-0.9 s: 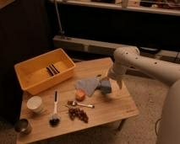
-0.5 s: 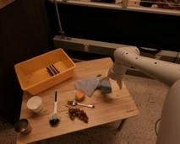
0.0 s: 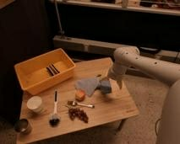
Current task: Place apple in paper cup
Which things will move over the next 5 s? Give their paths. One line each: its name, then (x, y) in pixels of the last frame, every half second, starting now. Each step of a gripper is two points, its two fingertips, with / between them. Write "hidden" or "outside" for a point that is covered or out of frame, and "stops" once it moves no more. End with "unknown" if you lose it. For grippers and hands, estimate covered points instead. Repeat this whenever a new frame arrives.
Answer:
robot's right gripper: (101, 81)/(119, 87) (101, 81)/(119, 87) (101, 81)/(119, 87) (100, 81)/(118, 86) (88, 84)/(108, 86) (76, 86)/(96, 84) (75, 92)/(93, 89) (71, 94)/(89, 90) (71, 94)/(88, 89) (72, 95)/(85, 91) (77, 94)/(81, 93)

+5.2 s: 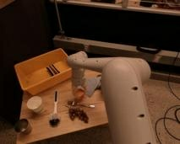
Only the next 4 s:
red-orange apple: (79, 94) (69, 91) (49, 99) (38, 97) (36, 98) (34, 99) (34, 100) (35, 101) (35, 103)
robot's right gripper: (78, 92)/(80, 92) (72, 89)/(73, 88) (52, 95)/(54, 94) (40, 94)/(42, 93) (36, 95)/(37, 94) (35, 97)/(36, 95) (28, 99)/(40, 91) (23, 100)/(41, 88) (22, 98)/(41, 88)

